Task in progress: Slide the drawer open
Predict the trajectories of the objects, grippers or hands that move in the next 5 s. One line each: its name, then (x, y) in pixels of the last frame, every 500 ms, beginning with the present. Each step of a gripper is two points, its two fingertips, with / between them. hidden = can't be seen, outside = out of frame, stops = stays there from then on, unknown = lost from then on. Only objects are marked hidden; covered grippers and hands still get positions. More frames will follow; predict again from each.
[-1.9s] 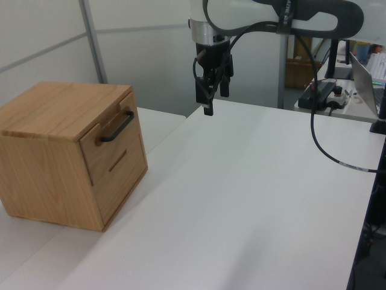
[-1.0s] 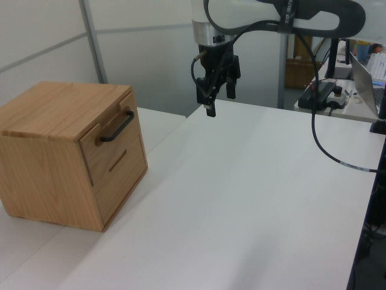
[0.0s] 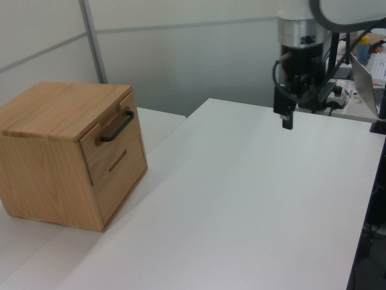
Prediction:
wooden drawer with black handle: (111, 138) (111, 138) (111, 138) (111, 138) (111, 138) (111, 138) (111, 138) (111, 138) (112, 138) (114, 138) (124, 140)
gripper: (308, 108)/(286, 126) (287, 124)/(250, 124) (227, 137)/(199, 119) (186, 128)/(163, 107) (154, 132)/(134, 112) (139, 138)/(120, 122) (133, 143)/(116, 130) (130, 139)/(115, 128) (125, 133)/(118, 128) (125, 132)/(121, 128) (149, 132)/(143, 130)

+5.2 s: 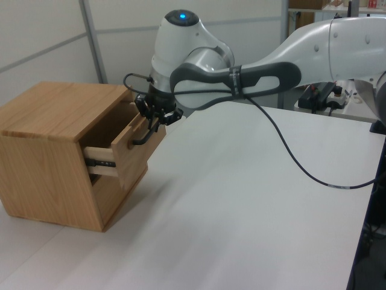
wooden drawer with black handle: (127, 141) (127, 141) (127, 141) (127, 141) (129, 141) (134, 142) (143, 143) (148, 143) stops
gripper: (156, 130)/(151, 128) (172, 133)/(166, 132) (161, 120)/(147, 115) (168, 127)/(142, 119) (163, 134)/(151, 131) (163, 134)/(158, 133) (195, 134)/(189, 134) (204, 127)/(199, 127) (209, 118)/(197, 119) (234, 106)/(211, 117) (237, 102)/(221, 118)

